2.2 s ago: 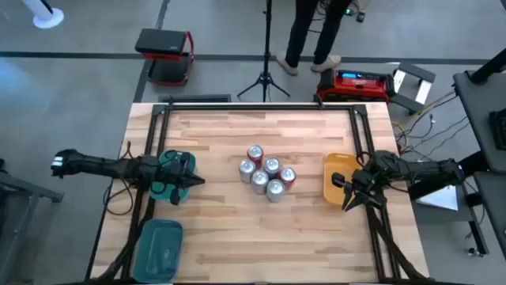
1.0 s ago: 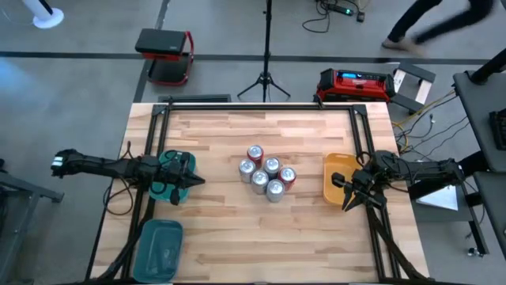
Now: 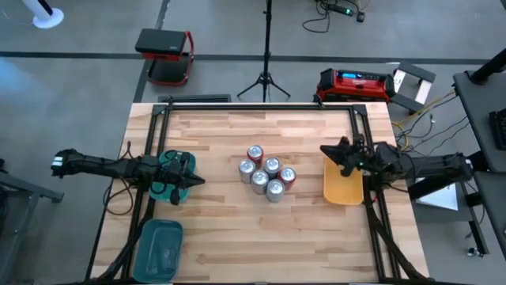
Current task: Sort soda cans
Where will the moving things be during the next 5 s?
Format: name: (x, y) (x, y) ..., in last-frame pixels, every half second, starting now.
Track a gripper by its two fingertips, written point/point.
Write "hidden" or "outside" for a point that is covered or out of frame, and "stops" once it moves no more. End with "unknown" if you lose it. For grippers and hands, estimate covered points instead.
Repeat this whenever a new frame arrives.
orange plastic bin: (343, 179) (343, 179) (343, 179) (343, 179) (343, 179) (328, 162) (312, 145) (296, 127) (306, 123) stops
robot's right gripper: (316, 149)/(316, 148) (327, 171)/(329, 164) (340, 206)/(340, 192) (338, 209)/(340, 197) (337, 209)/(339, 202) (332, 200)/(332, 200) (313, 160)/(313, 160) (302, 149)/(302, 149) (302, 144)/(302, 144) (299, 143)/(300, 138) (291, 140)/(292, 131)

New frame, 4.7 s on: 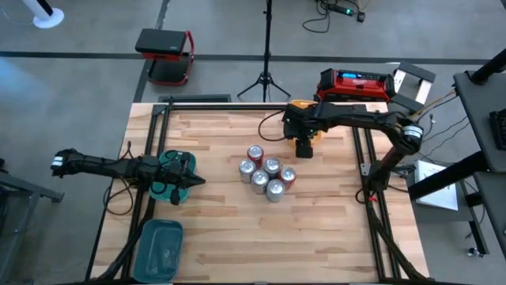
orange plastic bin: (304, 123) (304, 122) (305, 122) (304, 123) (297, 122) stops
robot's right gripper: (294, 143)/(295, 135) (290, 149)/(291, 142) (294, 144)/(296, 137) (292, 146)/(293, 145) (289, 145)/(289, 145) (285, 140)/(285, 140) (284, 142)/(284, 141) (277, 135)/(279, 125) (256, 114)/(263, 103) (254, 112)/(262, 100) (251, 112)/(260, 101)

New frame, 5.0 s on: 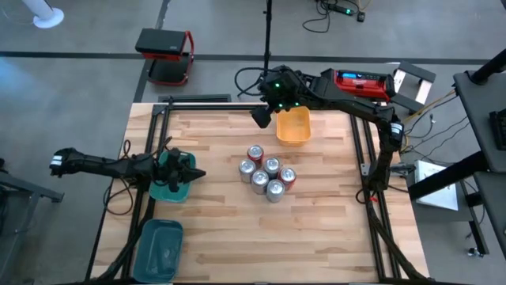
green plastic bin: (173, 176) (173, 176) (173, 176) (173, 176) (173, 175) (174, 171) (190, 156) (209, 139) (228, 122) stops
robot's left gripper: (206, 174)/(206, 174) (189, 168)/(189, 168) (166, 192)/(166, 195) (171, 196)/(173, 202) (177, 198)/(179, 204) (181, 198)/(181, 198) (216, 145)/(216, 145) (234, 143)/(234, 143) (242, 135)/(243, 136) (232, 119)/(238, 123) (193, 121)/(199, 125)
robot's right gripper: (251, 112)/(260, 101) (247, 128)/(254, 119) (249, 164)/(253, 150) (257, 180)/(262, 164) (256, 178)/(262, 163) (260, 167)/(265, 156) (272, 158)/(276, 149) (281, 167)/(285, 157) (284, 167)/(290, 152) (286, 163)/(293, 145) (295, 159)/(300, 140)

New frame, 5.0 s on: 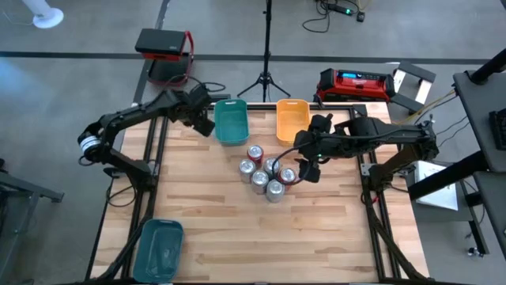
green plastic bin: (231, 121) (234, 121) (245, 122) (252, 122) stops
dark blue plastic bin: (158, 251) (158, 251) (158, 251) (158, 251) (158, 251) (158, 251) (158, 251) (158, 251) (159, 250) (172, 240) (196, 189)
robot's left gripper: (193, 121)/(199, 125) (205, 122)/(210, 126) (222, 121)/(226, 125) (229, 116)/(234, 119) (214, 117)/(219, 121) (189, 162)/(191, 168) (168, 202)/(170, 210) (158, 208)/(157, 223) (159, 210)/(158, 222) (169, 213)/(169, 214) (189, 167)/(189, 167)
robot's right gripper: (295, 159)/(300, 140) (296, 155)/(303, 138) (294, 150)/(303, 135) (294, 150)/(303, 135) (296, 150)/(304, 136) (296, 157)/(302, 143) (283, 168)/(289, 152) (271, 200)/(278, 187) (260, 211)/(268, 198) (266, 195)/(273, 184) (279, 173)/(284, 161)

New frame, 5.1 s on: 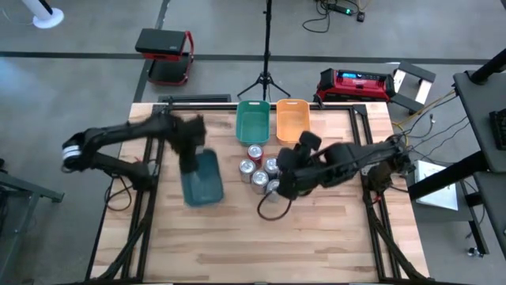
dark blue plastic bin: (201, 177) (205, 152) (209, 126) (211, 122) stops
robot's left gripper: (192, 155)/(192, 155) (202, 109)/(202, 109) (203, 103)/(203, 103) (206, 107)/(206, 107) (208, 103)/(209, 105) (206, 99)/(207, 105) (203, 101)/(204, 107) (203, 100)/(204, 106) (203, 96)/(207, 103) (221, 105)/(223, 112) (222, 120)/(224, 128)
robot's right gripper: (281, 166)/(286, 154) (292, 145)/(296, 133) (305, 139)/(311, 128) (304, 134)/(311, 124) (304, 131)/(312, 121) (304, 130)/(312, 120) (305, 129)/(312, 119) (305, 129)/(312, 119) (307, 127)/(315, 115) (307, 161)/(314, 142) (301, 189)/(299, 169)

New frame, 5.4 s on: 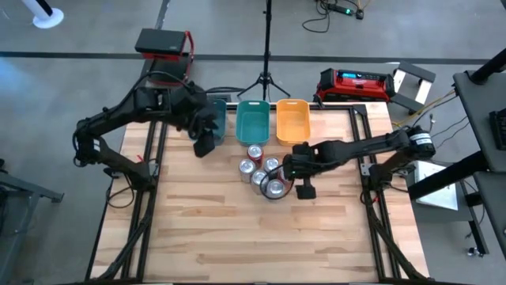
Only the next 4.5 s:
red soda can: (287, 178) (287, 178) (289, 174) (292, 168) (295, 144) (296, 121) (292, 116) stops
robot's left gripper: (217, 129)/(220, 137) (221, 130)/(223, 139) (220, 125)/(224, 134) (222, 122)/(225, 131) (229, 118)/(232, 127) (227, 128)/(230, 137) (223, 137)/(226, 146) (219, 137)/(222, 146) (211, 134)/(215, 142) (210, 131)/(213, 140)
robot's right gripper: (295, 186)/(293, 167) (287, 186)/(285, 168) (284, 187)/(282, 172) (290, 180)/(291, 165) (290, 141)/(298, 129) (290, 120)/(301, 113) (285, 113)/(297, 107) (284, 113)/(297, 106) (285, 108)/(299, 101) (269, 122)/(279, 107)

